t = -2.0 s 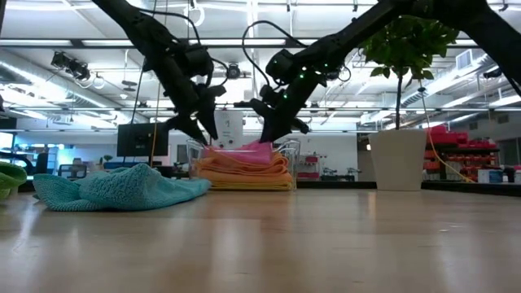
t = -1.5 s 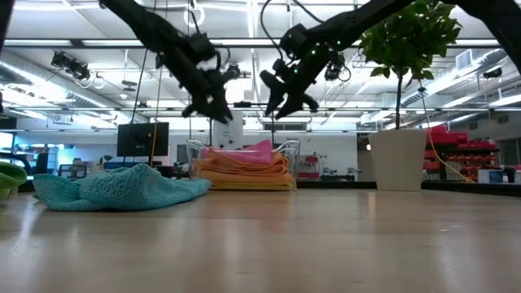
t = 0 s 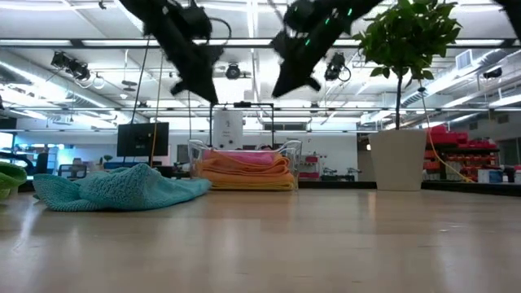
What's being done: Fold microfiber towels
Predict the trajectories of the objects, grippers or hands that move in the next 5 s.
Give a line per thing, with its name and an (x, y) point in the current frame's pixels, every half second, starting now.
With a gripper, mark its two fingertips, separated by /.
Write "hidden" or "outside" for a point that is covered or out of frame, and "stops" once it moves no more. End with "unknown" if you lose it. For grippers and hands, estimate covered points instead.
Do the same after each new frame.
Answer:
teal microfiber towel: (121, 190) (121, 190) (120, 190) (124, 183) (135, 162) (114, 177) (116, 179) (128, 167) (206, 121) (245, 92) (240, 110)
robot's left gripper: (219, 106)/(220, 105) (152, 125)/(162, 120) (53, 185)/(82, 187) (103, 178)/(104, 178) (139, 54)/(138, 51) (35, 123)/(34, 121) (40, 130)/(40, 129) (30, 140)/(30, 139) outside outside outside
robot's right gripper: (271, 99)/(271, 99) (350, 80)/(350, 82) (379, 67)/(379, 69) (369, 67)/(370, 69) (352, 37)/(352, 40) (273, 131)/(278, 147) (214, 151)/(211, 164) (231, 174)/(230, 175) outside outside outside

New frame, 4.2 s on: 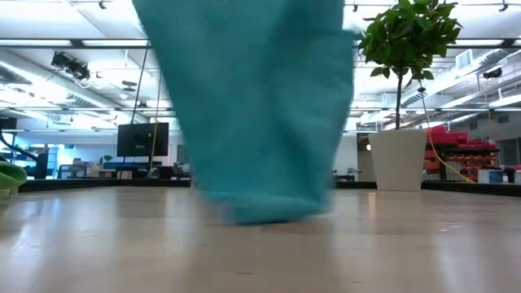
teal microfiber towel: (254, 94) (239, 91) (241, 122) (244, 153) (247, 184) (246, 192) (246, 201) (246, 204) (245, 207) (272, 224) (278, 229)
robot's left gripper: outside outside outside (80, 110)/(79, 108) (163, 145)/(163, 144) (159, 169)/(157, 168) (172, 150)/(177, 141) (151, 192)/(151, 191) (137, 203)/(138, 203) (77, 197)/(77, 197) (173, 96)/(172, 94)
robot's right gripper: outside outside outside (415, 93)/(415, 93) (360, 145)/(361, 145) (353, 172)/(353, 172) (347, 170)/(348, 170) (351, 153)/(356, 159) (416, 183)/(416, 183) (449, 205)/(448, 205) (416, 102)/(416, 102)

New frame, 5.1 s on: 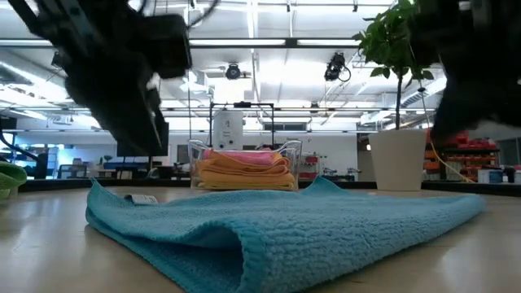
teal microfiber towel: (278, 229) (297, 226) (296, 225) (296, 225) (306, 224) (310, 224) (320, 226) (336, 228) (352, 230) stops
robot's left gripper: (159, 145)/(159, 144) (143, 226)/(143, 225) (257, 69)/(257, 68) (154, 198)/(153, 197) (126, 197)/(125, 196) (178, 127)/(177, 126) (161, 164)/(160, 164) (156, 104)/(131, 106) (205, 187)/(92, 225) (202, 227)/(133, 258) (178, 249)/(160, 257)
robot's right gripper: (433, 134)/(434, 134) (437, 205)/(437, 205) (386, 133)/(386, 133) (423, 159)/(423, 160) outside (465, 98)/(464, 99) outside outside outside outside outside

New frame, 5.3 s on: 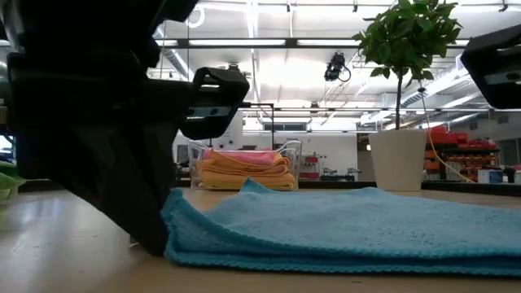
teal microfiber towel: (355, 230) (357, 215) (360, 200) (362, 185) (364, 193) (366, 201) (369, 204) (372, 207) stops
robot's left gripper: (190, 247)/(185, 249) (197, 243)/(194, 244) outside (250, 111)/(250, 110) (260, 173)/(260, 172) (261, 165)/(261, 165) (264, 157)/(264, 157) (257, 165)/(264, 159) (247, 168)/(268, 150) (239, 168)/(265, 143) (221, 213)/(260, 193)
robot's right gripper: outside outside outside (473, 142)/(473, 142) (436, 179)/(436, 179) (433, 172)/(433, 172) (431, 172)/(431, 172) (436, 175)/(437, 178) (408, 128)/(416, 142) (432, 102)/(451, 128) (437, 170)/(463, 185)

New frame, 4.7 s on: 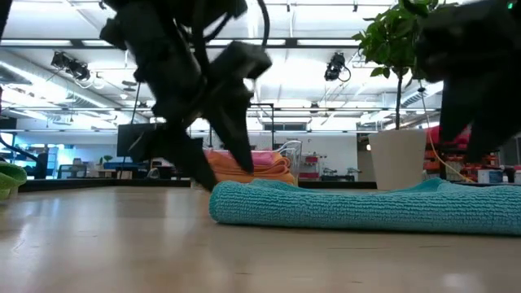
teal microfiber towel: (373, 208) (373, 208) (374, 207) (377, 201) (286, 139) (253, 126) (244, 138) (248, 146) (250, 150) stops
robot's left gripper: (225, 190)/(256, 169) (234, 212)/(272, 191) (247, 226)/(270, 216) (256, 218)/(257, 218) (244, 128)/(244, 128) (221, 108)/(221, 108) (214, 130)/(215, 130) (216, 149)/(217, 149) (209, 150)/(220, 148) (198, 114)/(211, 114) (119, 58)/(124, 45)
robot's right gripper: (447, 139)/(471, 159) (427, 194)/(452, 203) (399, 203)/(414, 210) (386, 193)/(387, 194) (302, 99)/(303, 100) (271, 95)/(271, 95) (271, 130)/(272, 130) (270, 141)/(270, 141) (272, 139)/(276, 141) (277, 100)/(287, 107) (267, 22)/(274, 44)

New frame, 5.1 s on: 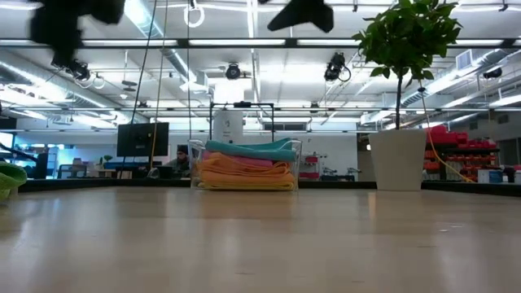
green microfiber towel: (8, 178) (8, 178) (37, 170) (136, 136) (142, 191) (141, 193) (139, 195) stops
robot's left gripper: (82, 64)/(87, 49) outside outside (217, 7)/(217, 6) (227, 139)/(236, 130) (182, 118)/(192, 108) (125, 174)/(135, 163) (39, 208)/(41, 195) (43, 201)/(43, 200) (43, 188)/(44, 185) (46, 179)/(47, 178)
robot's right gripper: (264, 7)/(273, 33) outside/(269, 40) outside/(268, 34) outside/(326, 37) (344, 77)/(349, 96) (284, 153)/(312, 173) (277, 189)/(304, 206) (284, 193)/(301, 203) (310, 150)/(318, 154) (287, 181)/(282, 171) (291, 198)/(290, 196)

